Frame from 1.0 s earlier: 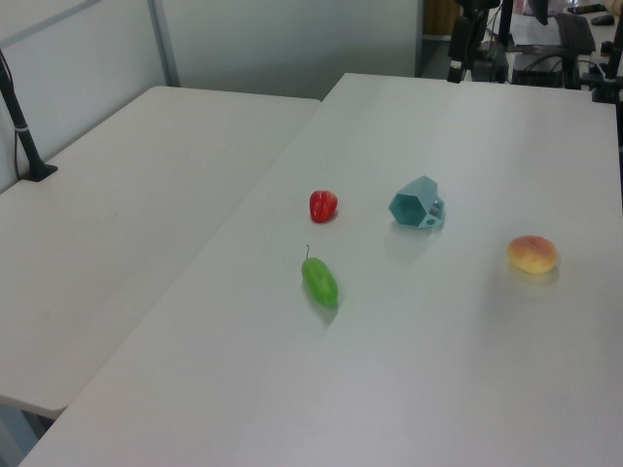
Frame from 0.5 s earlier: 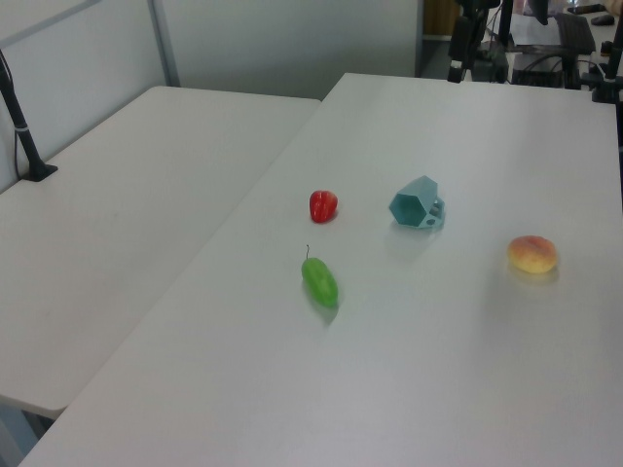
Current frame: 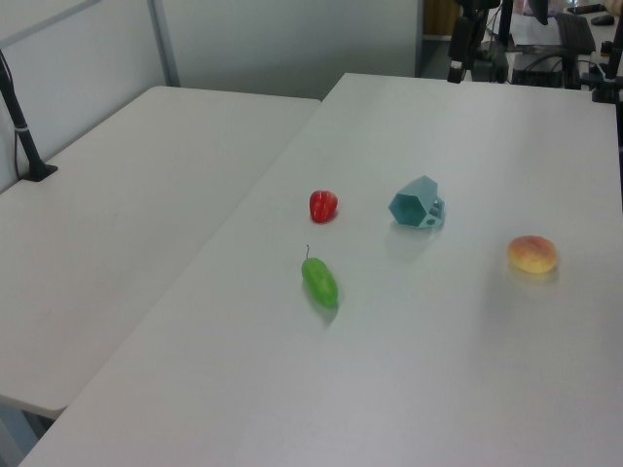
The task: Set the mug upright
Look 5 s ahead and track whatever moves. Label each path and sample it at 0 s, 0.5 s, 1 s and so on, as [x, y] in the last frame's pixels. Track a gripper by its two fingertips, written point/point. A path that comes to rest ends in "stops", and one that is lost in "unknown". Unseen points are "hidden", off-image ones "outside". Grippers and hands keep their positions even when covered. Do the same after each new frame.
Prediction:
teal hexagonal mug: [417, 203] [417, 203] [417, 203] [417, 203] [417, 203] [417, 203] [418, 204] [421, 201] [421, 191] [408, 168] [413, 130]
gripper: [465, 69]/[453, 82] [458, 81]/[447, 98] [430, 97]/[411, 121] [410, 127]/[388, 160] [410, 151]/[390, 187] [417, 170]/[401, 208] [424, 169]/[410, 206] [428, 175]/[421, 198] [427, 174]/[424, 182] [411, 165]/[410, 168] [410, 128]/[409, 130]

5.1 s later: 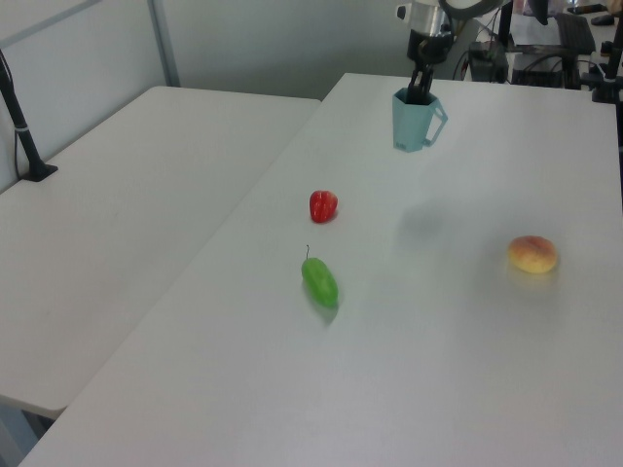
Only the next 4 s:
teal hexagonal mug: [416, 120] [442, 128] [448, 154] [445, 166] [441, 168] stops
gripper: [415, 121]/[414, 123] [440, 133]/[440, 134] [439, 156]/[440, 158] [436, 163]/[439, 168] [420, 129]/[426, 146] [445, 64]/[437, 74] [494, 34]/[478, 36] [493, 39]/[482, 46] [480, 45]/[470, 54]

